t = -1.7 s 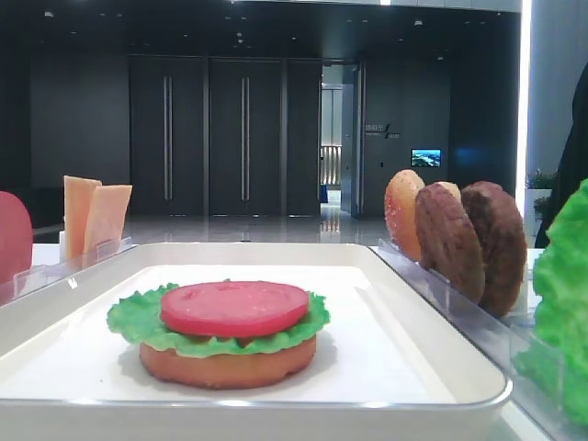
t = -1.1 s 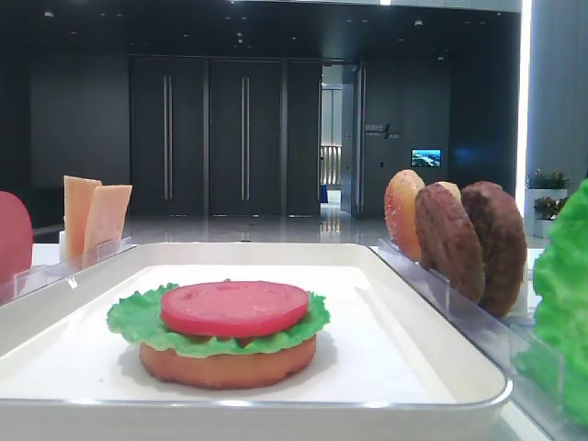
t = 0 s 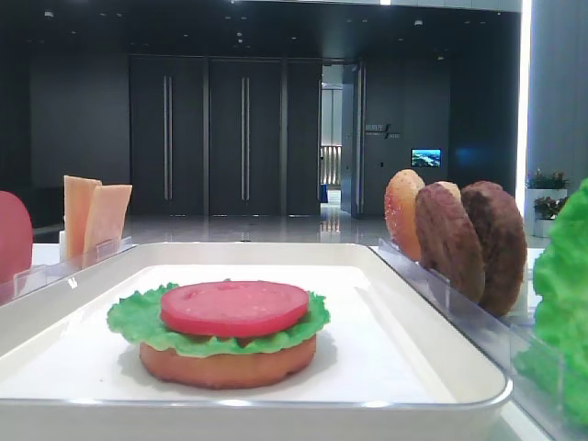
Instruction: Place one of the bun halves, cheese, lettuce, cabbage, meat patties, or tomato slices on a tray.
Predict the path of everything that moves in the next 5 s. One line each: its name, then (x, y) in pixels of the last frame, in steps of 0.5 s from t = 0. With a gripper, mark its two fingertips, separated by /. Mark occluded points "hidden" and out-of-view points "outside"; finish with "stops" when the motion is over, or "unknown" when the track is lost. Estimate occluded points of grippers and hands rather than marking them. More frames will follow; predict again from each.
robot's right gripper: outside outside outside outside outside (572, 25)/outside (457, 73)/(520, 80) (411, 114)/(473, 122) (393, 138)/(455, 146) (385, 171)/(446, 178) (385, 171)/(446, 177)

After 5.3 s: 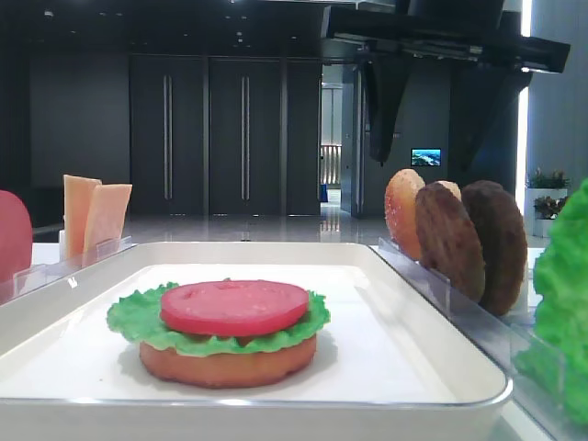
brown meat patty: (450, 246) (450, 246) (450, 246) (452, 246) (454, 246) (454, 235) (453, 210) (411, 164) (285, 144) (171, 127) (190, 145)
robot's right gripper: (385, 171)/(446, 177) (391, 205)/(452, 208) (396, 212)/(456, 214) (415, 212)/(450, 212) (422, 213)/(449, 212) (435, 232)/(451, 231) (438, 208)/(455, 208) (404, 146)/(421, 150) (285, 118)/(303, 126) (170, 95)/(188, 113) (201, 115)/(216, 133)

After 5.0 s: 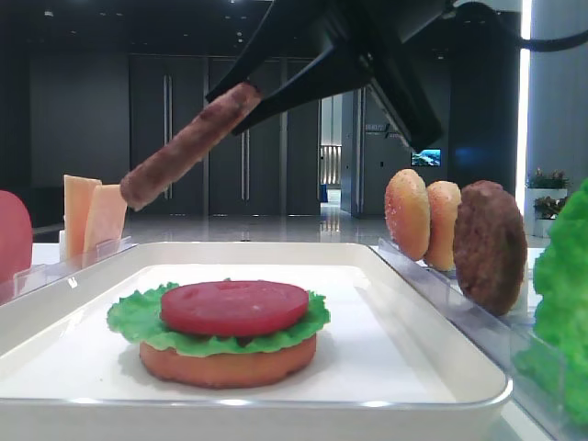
brown meat patty: (190, 145) (185, 209) (188, 229) (199, 231) (209, 234) (215, 239) (215, 245) (215, 252) (214, 255) (220, 260) (230, 277)
robot's right gripper: (201, 115)/(216, 133) (192, 171)/(207, 188) (194, 198)/(209, 215) (207, 199)/(221, 215) (209, 201)/(224, 217) (221, 204)/(235, 220) (222, 205)/(236, 221) (227, 211)/(241, 226) (225, 230)/(239, 245) (220, 226)/(246, 253) (223, 208)/(282, 262)

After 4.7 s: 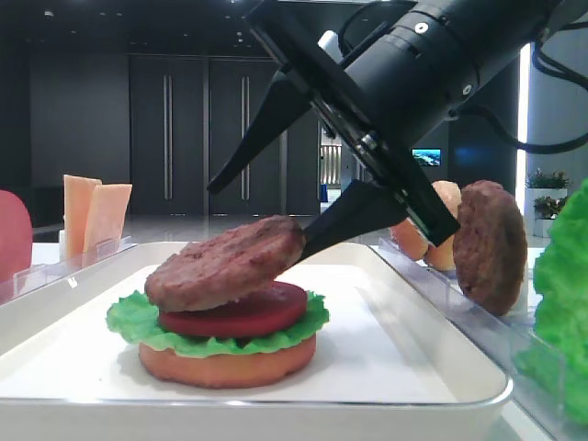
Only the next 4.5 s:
brown meat patty: (225, 264) (234, 287) stops
robot's right gripper: (207, 213)/(259, 267) (254, 191)/(314, 238) (341, 130)/(405, 159) (496, 119)/(562, 127) outside outside outside outside outside outside

